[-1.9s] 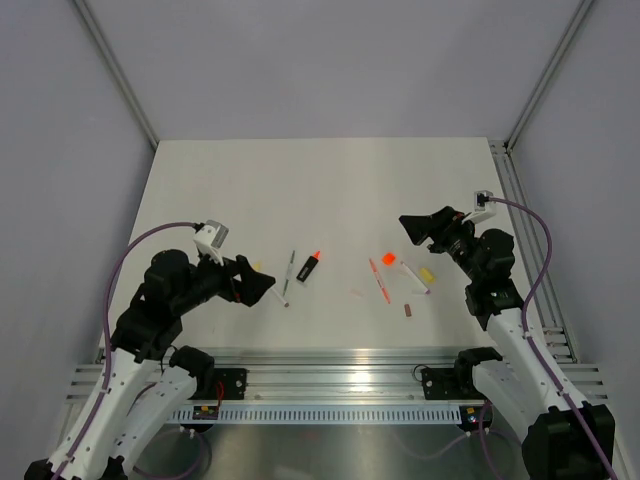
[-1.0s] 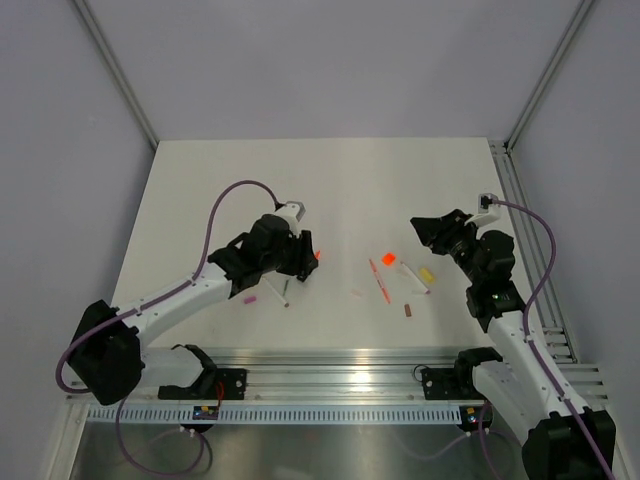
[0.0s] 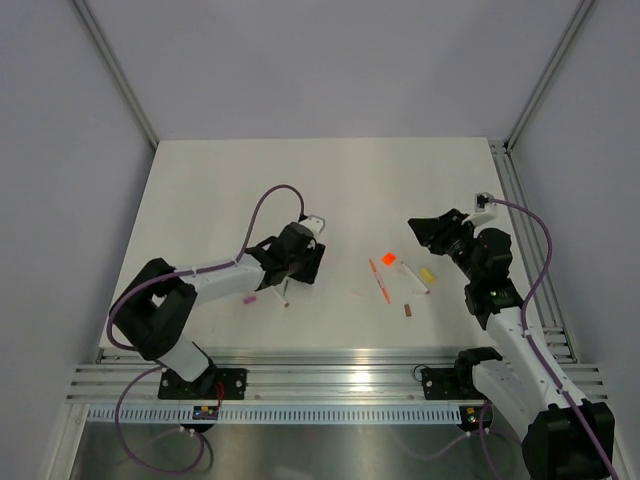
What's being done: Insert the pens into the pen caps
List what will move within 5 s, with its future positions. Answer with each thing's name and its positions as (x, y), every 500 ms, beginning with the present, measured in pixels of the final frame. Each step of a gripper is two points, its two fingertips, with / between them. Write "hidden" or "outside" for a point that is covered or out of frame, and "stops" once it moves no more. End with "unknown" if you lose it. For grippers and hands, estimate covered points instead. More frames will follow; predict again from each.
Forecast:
robot's left gripper: (300, 265)/(316, 272) (300, 268)/(314, 274) (302, 267)/(314, 272) (305, 266)/(313, 270) (307, 265)/(313, 268) (309, 257)/(315, 260) (313, 253)/(319, 256) (316, 252)/(322, 255) (318, 254)/(324, 257) (317, 254)/(326, 259) (319, 266)/(333, 280)
robot's right gripper: (411, 220)/(417, 222) (409, 221)/(416, 223) (407, 222)/(413, 223) (406, 222)/(412, 224) (400, 221)/(411, 224) (379, 234)/(391, 236) (329, 246)/(345, 244) (319, 242)/(333, 241) (315, 243)/(326, 242) (315, 245)/(319, 245) (312, 252)/(315, 250)

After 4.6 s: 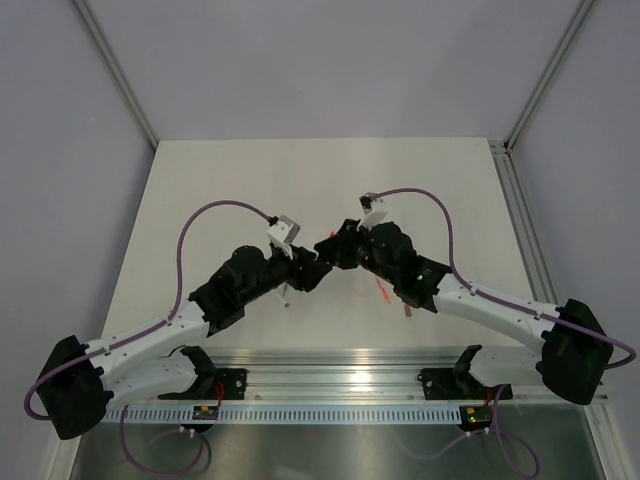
black highlighter with orange tip: (323, 251) (319, 263) (316, 273) (314, 278) (313, 282) (315, 282) (318, 282) (313, 280) (309, 278) (311, 278) (314, 277)
robot's left gripper: (317, 255)/(331, 265) (321, 273)/(329, 287) (323, 296)/(324, 303) (321, 305)/(321, 307) (322, 304)/(323, 306) (323, 300)/(325, 304) (326, 301)/(328, 305) (321, 301)/(322, 304) (312, 296)/(314, 298) (313, 287)/(315, 289) (317, 291)/(320, 293)
robot's right gripper: (317, 245)/(321, 245) (309, 260)/(311, 258) (305, 276)/(306, 273) (302, 285)/(303, 282) (302, 284)/(303, 281) (306, 284)/(307, 281) (306, 282)/(308, 279) (304, 282)/(306, 279) (329, 285)/(337, 273) (378, 261)/(378, 261) (388, 255)/(399, 257)

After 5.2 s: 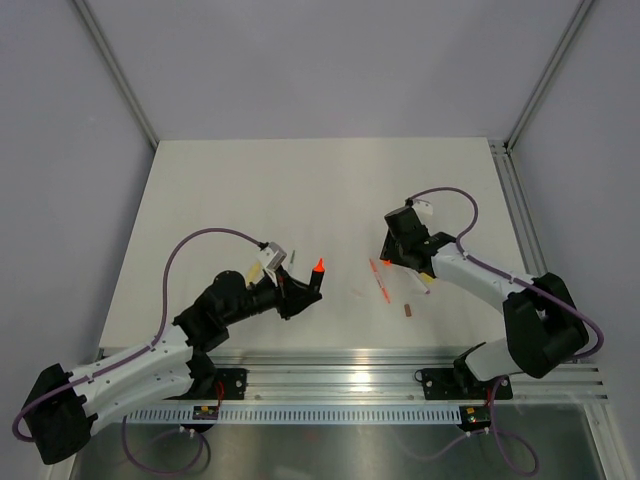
black highlighter with orange tip: (316, 278) (318, 279) (319, 279) (319, 279) (319, 279) (319, 279) (320, 277) (323, 273) (326, 269) (329, 262) (329, 261)
orange highlighter cap: (388, 258) hidden (386, 258) (385, 257) (385, 257) (384, 256) hidden hidden hidden hidden (337, 226)
robot's left gripper: (318, 291)/(321, 294) (320, 291)/(322, 294) (321, 293)/(323, 295) (321, 293)/(323, 295) (321, 292)/(323, 295) (321, 292)/(323, 295) (321, 293)/(323, 296) (322, 294)/(324, 296) (326, 288)/(328, 290) (333, 275)/(336, 277) (333, 275)/(335, 277)
robot's right gripper: (387, 253)/(401, 257) (381, 257)/(396, 261) (380, 253)/(394, 257) (380, 252)/(392, 255) (381, 254)/(393, 256) (381, 253)/(391, 255) (381, 253)/(390, 255) (385, 248)/(393, 249) (355, 229)/(362, 230) (339, 227)/(347, 228) (337, 224)/(345, 225)

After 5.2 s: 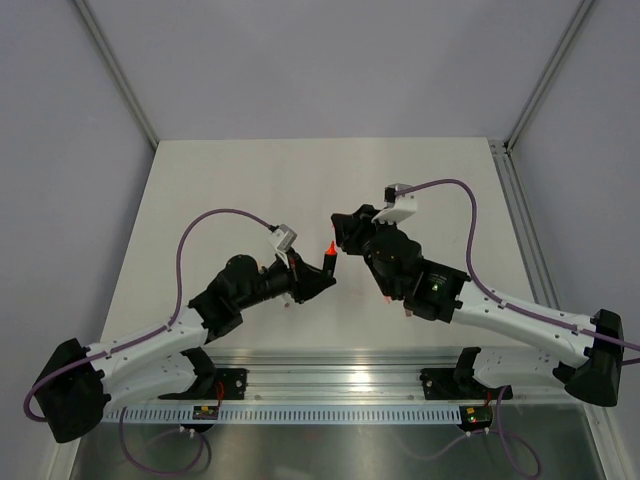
black highlighter with orange tip: (329, 261) (324, 261) (323, 262) (323, 268) (323, 272) (324, 277) (325, 281) (326, 285) (326, 288) (324, 289) (329, 278)
orange highlighter cap: (337, 226) hidden hidden (326, 252) (327, 254) (328, 259) (329, 263) (331, 268) (332, 273) (328, 273) (333, 261)
robot's left gripper: (333, 276)/(335, 278) (328, 274)/(330, 276) (327, 274)/(329, 277) (327, 281)/(329, 284) (326, 285)/(328, 287) (326, 289)/(329, 291) (327, 292)/(330, 294) (328, 294)/(330, 297) (328, 299)/(330, 301) (324, 304)/(326, 306) (333, 282)/(335, 284)
robot's right gripper: (336, 215)/(345, 216) (328, 226)/(336, 226) (324, 237)/(332, 236) (323, 246)/(331, 246) (322, 251)/(330, 250) (323, 256)/(331, 256) (327, 261)/(336, 260) (330, 265)/(338, 265) (330, 271)/(337, 271) (322, 279)/(329, 279) (324, 272)/(335, 272)

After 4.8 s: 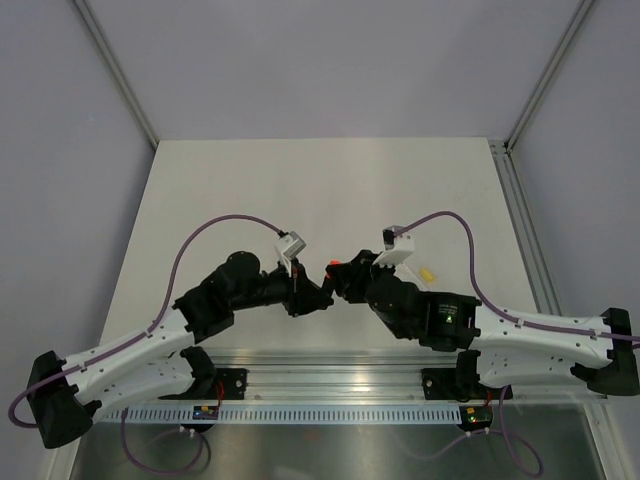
black highlighter with orange tip: (328, 285) (331, 264) (327, 262) (334, 249) (340, 237) (346, 226) (349, 229) stops
orange highlighter cap: (333, 268) (333, 246) (330, 243) hidden hidden hidden hidden (351, 218) stops
robot's left gripper: (330, 294)/(332, 297) (337, 274)/(339, 277) (336, 272)/(338, 275) (296, 272)/(317, 287) (267, 285)/(296, 291) (266, 288)/(295, 293) (262, 287)/(291, 292) (255, 281)/(284, 287) (203, 258)/(230, 266) (183, 262)/(213, 265) (174, 264)/(204, 267)
robot's right gripper: (329, 269)/(337, 269) (326, 264)/(339, 263) (321, 256)/(332, 255) (344, 223)/(354, 224) (343, 221)/(352, 221) (343, 225)/(351, 225) (345, 227)/(355, 227) (346, 222)/(362, 222) (284, 272)/(294, 267) (267, 287)/(276, 281) (271, 293)/(279, 287)

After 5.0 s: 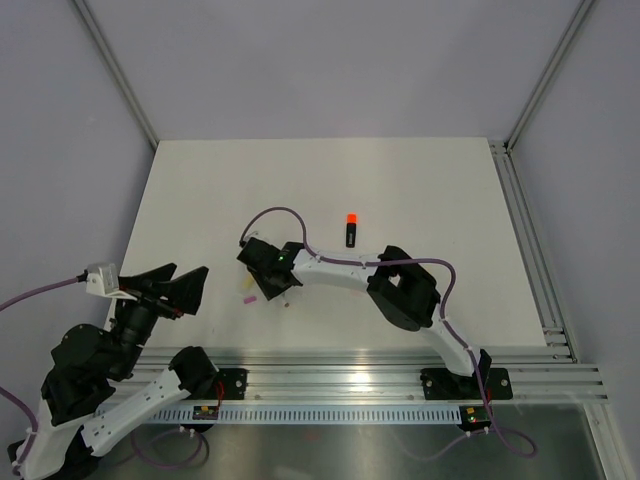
white pen with brown end: (276, 292) (277, 292) (278, 286) (297, 279) (311, 272) (308, 274) (308, 277) (312, 281) stops
robot's left gripper: (174, 264)/(204, 267) (174, 263)/(205, 264) (193, 261)/(224, 265) (260, 278)/(280, 283) (300, 285)/(310, 290) (312, 287)/(320, 290) (316, 289)/(317, 290) (323, 295)/(323, 297) (322, 302)/(322, 307) (322, 297)/(324, 302) (322, 299)/(323, 301)
robot's right gripper: (271, 293)/(279, 288) (272, 292)/(274, 291) (276, 284)/(276, 284) (298, 273)/(298, 273) (311, 269)/(311, 269) (307, 273)/(308, 273) (301, 273)/(312, 271) (301, 277)/(313, 270) (298, 280)/(300, 278) (300, 275)/(302, 274) (299, 275)/(303, 273)

